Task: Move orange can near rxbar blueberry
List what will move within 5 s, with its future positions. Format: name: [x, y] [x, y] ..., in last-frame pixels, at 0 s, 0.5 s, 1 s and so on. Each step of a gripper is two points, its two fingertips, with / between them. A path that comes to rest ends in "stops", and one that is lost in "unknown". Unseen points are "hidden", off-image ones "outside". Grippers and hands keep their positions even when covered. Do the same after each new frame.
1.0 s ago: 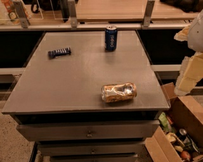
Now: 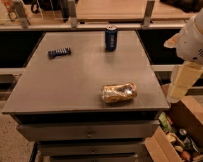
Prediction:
orange can: [119, 93] [119, 93] [119, 93] [119, 93] [119, 93] [119, 95] [117, 97] [115, 96] [112, 90] [105, 79] [98, 68]
robot gripper: [171, 101]/[164, 45] [160, 106]/[151, 53] [150, 112]/[138, 61] [139, 115]/[127, 66] [132, 116]/[121, 72] [125, 112]/[118, 81] [121, 108]/[116, 88] [119, 105]/[114, 87] [115, 100]/[111, 82] [108, 88]/[105, 72] [101, 76]/[98, 61]

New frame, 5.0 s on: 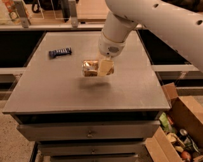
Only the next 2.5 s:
orange can: [98, 68] [91, 62] [84, 57] [80, 54] [78, 51] [77, 51]
robot gripper: [101, 76]/[98, 61] [93, 70]/[92, 57] [86, 65]/[85, 52] [82, 61]/[81, 50] [79, 59]/[79, 47] [79, 59]/[79, 47]

